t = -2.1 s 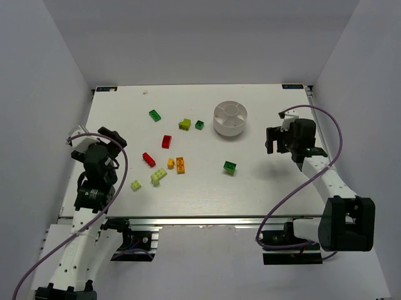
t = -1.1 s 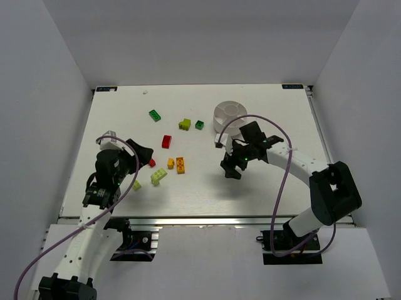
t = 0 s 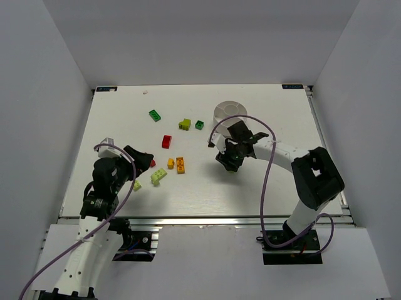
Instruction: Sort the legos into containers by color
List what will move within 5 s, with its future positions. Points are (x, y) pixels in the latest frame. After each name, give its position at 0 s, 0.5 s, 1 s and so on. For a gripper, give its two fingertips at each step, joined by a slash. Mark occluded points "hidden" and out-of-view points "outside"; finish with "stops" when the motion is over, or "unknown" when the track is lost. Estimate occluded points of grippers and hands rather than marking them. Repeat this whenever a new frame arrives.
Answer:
dark green square brick: hidden (221, 151) (210, 141) (207, 136) (207, 135) (208, 137) (209, 137) (218, 129) (233, 114) (241, 109) (241, 109)
lime square brick: (230, 170) (220, 154) (206, 143) (202, 138) (202, 137) (203, 139) (203, 140) (202, 142) (194, 143) (185, 144) (185, 147)
robot's left gripper: (138, 163)/(152, 155) (157, 156)/(165, 150) (191, 148)/(197, 147) (198, 143)/(203, 144) (202, 141)/(205, 142) (205, 142)/(206, 142) (206, 143)/(207, 143) (203, 143)/(205, 144) (192, 144)/(195, 145) (183, 148)/(187, 148) (185, 150)/(189, 149)
robot's right gripper: (227, 169)/(230, 161) (215, 150)/(218, 145) (203, 132)/(205, 132) (201, 131)/(202, 132) (201, 131)/(202, 132) (201, 132)/(202, 133) (202, 133)/(203, 134) (215, 123)/(216, 123) (232, 113)/(236, 110) (239, 104)/(242, 101) (237, 107)/(239, 103)

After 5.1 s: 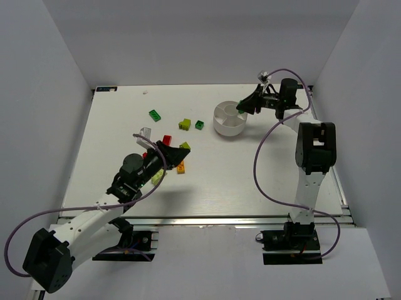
dark green square brick: (241, 109) (241, 109) (241, 113) (241, 117) stops
lime square brick: (185, 147) (186, 147) (190, 143) (196, 137) (223, 115) (230, 114) (233, 116) (234, 118) (233, 122) (231, 124) hidden
robot's left gripper: (185, 150)/(189, 149) (186, 150)/(190, 149) (188, 148)/(193, 147) (197, 139)/(202, 138) (218, 121)/(223, 120) (224, 117)/(229, 115) (228, 118)/(232, 116) (231, 122)/(235, 118) (231, 124)/(235, 120) (231, 124)/(237, 118) (221, 121)/(221, 121)
robot's right gripper: (237, 106)/(239, 103) (237, 106)/(239, 103) (236, 109)/(240, 104) (241, 109)/(247, 100) (250, 108)/(250, 108) (251, 124)/(251, 123) (253, 120)/(254, 118) (253, 121)/(254, 119) (253, 122)/(254, 121) (253, 124)/(254, 123) (249, 133)/(251, 126)

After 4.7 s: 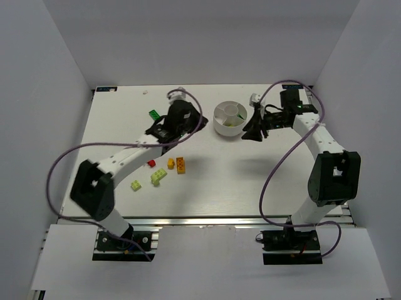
long lime brick: hidden (184, 126) (184, 126) hidden (184, 126) (184, 126) (184, 127) (186, 126) (200, 123) (208, 138) (204, 142)
lime square brick: hidden (187, 122) (187, 122) hidden hidden hidden hidden hidden (205, 119) (212, 135) (207, 139)
robot's left gripper: (205, 121)/(206, 120) (140, 156)/(155, 146) (137, 166)/(141, 162) (147, 175)/(157, 164) (147, 174)/(156, 162) (151, 169)/(159, 157) (154, 166)/(162, 154) (160, 162)/(168, 149) (187, 149)/(194, 143) (194, 145)/(199, 142) (195, 146)/(201, 143)
robot's right gripper: (241, 137)/(242, 130) (197, 168)/(200, 159) (179, 164)/(177, 149) (180, 123)/(187, 108) (185, 128)/(190, 114) (185, 132)/(190, 118) (185, 129)/(187, 121) (191, 133)/(193, 126) (206, 132)/(209, 122) (210, 140)/(213, 130) (203, 146)/(206, 136)

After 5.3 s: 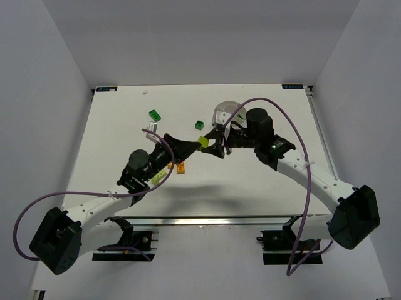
long lime brick: (200, 145) (191, 155) (187, 165) (195, 167) (197, 166) (197, 166) (197, 168) (194, 167) (193, 161) (194, 155) (194, 152)
lime square brick: (204, 142) (195, 152) (192, 163) (199, 164) (201, 162) (201, 162) (204, 159) (206, 154) (219, 134) hidden hidden
robot's left gripper: (196, 145)/(200, 143) (198, 147)/(201, 146) (186, 153)/(191, 152) (188, 166)/(193, 171) (198, 164)/(202, 169) (198, 163)/(203, 169) (198, 163)/(202, 169) (196, 165)/(200, 170) (191, 162)/(196, 167) (191, 155)/(197, 157) (191, 150)/(197, 152)
robot's right gripper: (201, 149)/(203, 138) (200, 152)/(202, 138) (207, 158)/(211, 137) (203, 157)/(197, 144) (202, 167)/(194, 156) (202, 168)/(197, 159) (202, 167)/(198, 161) (203, 165)/(199, 159) (206, 155)/(205, 149) (225, 124)/(231, 120) (234, 113)/(241, 112)

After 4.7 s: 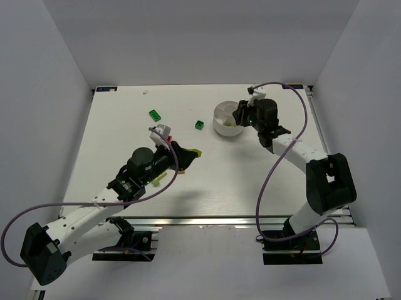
long lime brick: (194, 153) (194, 152) (195, 151) (203, 150) (236, 128) (235, 125) (236, 123) (236, 123) hidden (232, 123) hidden
robot's left gripper: (191, 150)/(197, 152) (191, 149)/(197, 151) (192, 149)/(198, 151) (200, 148)/(206, 150) (234, 125)/(240, 125) (228, 117)/(235, 116) (226, 120)/(233, 118) (225, 120)/(232, 118) (223, 120)/(235, 118) (213, 114)/(213, 114) (157, 148)/(173, 139)
robot's right gripper: (234, 113)/(241, 112) (231, 115)/(237, 114) (230, 117)/(239, 115) (233, 117)/(236, 116) (254, 112)/(257, 110) (259, 114)/(259, 114) (258, 115)/(258, 115) (258, 115)/(258, 115) (258, 115)/(258, 115) (247, 129)/(252, 121) (204, 148)/(208, 136)

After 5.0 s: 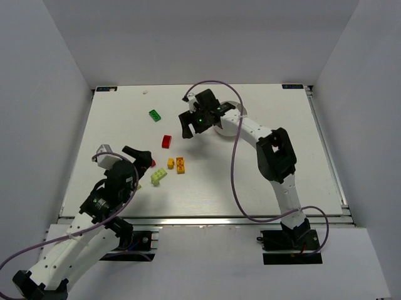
dark green square brick: hidden (199, 125) (199, 125) hidden hidden hidden (247, 103) (243, 107) (242, 111) (243, 115) (243, 115)
robot's left gripper: (136, 166)/(149, 152) (137, 170)/(150, 156) (139, 169)/(153, 156) (139, 169)/(153, 155) (140, 168)/(154, 154) (144, 164)/(158, 152) (146, 164)/(160, 152) (146, 164)/(160, 152) (149, 162)/(163, 150) (149, 136)/(160, 126) (151, 115)/(163, 107)
robot's right gripper: (183, 137)/(196, 130) (189, 126)/(199, 115) (192, 129)/(200, 117) (195, 129)/(199, 122) (191, 132)/(193, 127) (227, 98)/(232, 96) (241, 101)/(246, 101) (239, 104)/(244, 104) (238, 105)/(245, 106) (245, 103)/(256, 95) (247, 115)/(247, 115)

